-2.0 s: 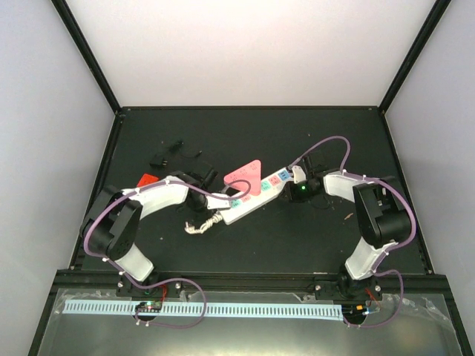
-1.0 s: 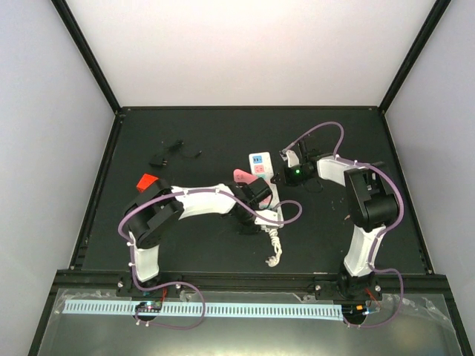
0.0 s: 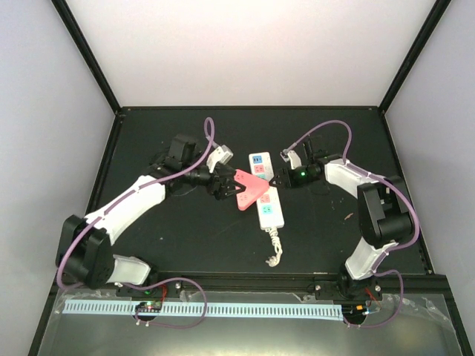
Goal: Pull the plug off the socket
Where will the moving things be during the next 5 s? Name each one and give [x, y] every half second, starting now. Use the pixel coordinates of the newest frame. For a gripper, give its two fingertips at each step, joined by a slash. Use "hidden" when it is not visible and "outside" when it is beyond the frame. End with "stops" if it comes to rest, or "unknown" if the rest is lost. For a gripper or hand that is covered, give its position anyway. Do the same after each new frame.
robot's left gripper: [235, 173]/[244, 188] [226, 193]/[236, 196] [229, 196]/[237, 194] [233, 197]/[238, 194] [238, 198]/[242, 194] [242, 197]/[245, 193] [244, 195]/[245, 191] [244, 195]/[245, 192] [244, 194]/[246, 191] [245, 194]/[246, 190] [247, 191]/[248, 189]
robot's right gripper: [270, 184]/[279, 183] [270, 186]/[279, 185] [270, 186]/[279, 185] [270, 191]/[279, 191] stops

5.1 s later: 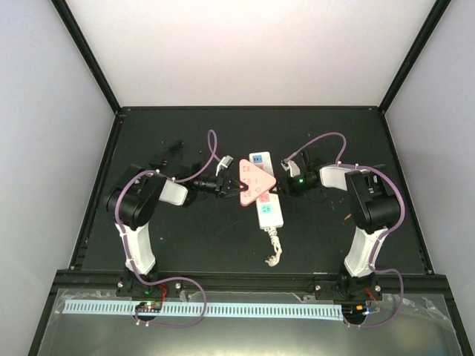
pink triangular plug adapter: [255, 182] [252, 181] [241, 173] [221, 167] [179, 183] [151, 203] [150, 219] [149, 226] [146, 226] [142, 225] [142, 225]
robot's left gripper: [247, 191]/[248, 189] [243, 189]/[244, 189] [231, 180]/[233, 183] [204, 172]/[208, 176] [167, 189]/[172, 193] [143, 210]/[147, 212] [142, 231]/[147, 232] [142, 236]/[146, 236] [138, 236]/[144, 234] [130, 233]/[144, 230] [120, 224]/[139, 224]
robot's right gripper: [270, 191]/[277, 192] [268, 190]/[277, 191] [266, 179]/[279, 178] [266, 173]/[281, 169] [267, 180]/[282, 175] stops

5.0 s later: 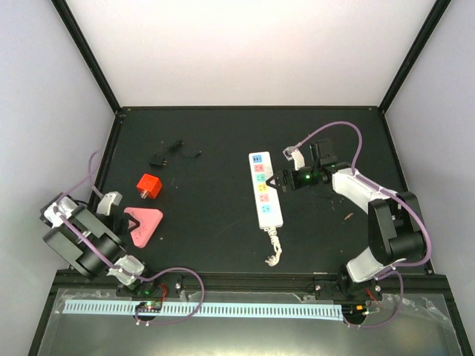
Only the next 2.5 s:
robot's left gripper: [120, 225]/[139, 224] [109, 211]/[132, 215] [127, 198]/[150, 209] [157, 175]/[177, 194] [187, 156]/[207, 175] [183, 150]/[207, 162]
robot's right gripper: [267, 183]/[282, 178] [268, 180]/[283, 173] [254, 196]/[268, 180] [260, 197]/[275, 175] [283, 176]/[304, 160] [303, 159]/[326, 153]

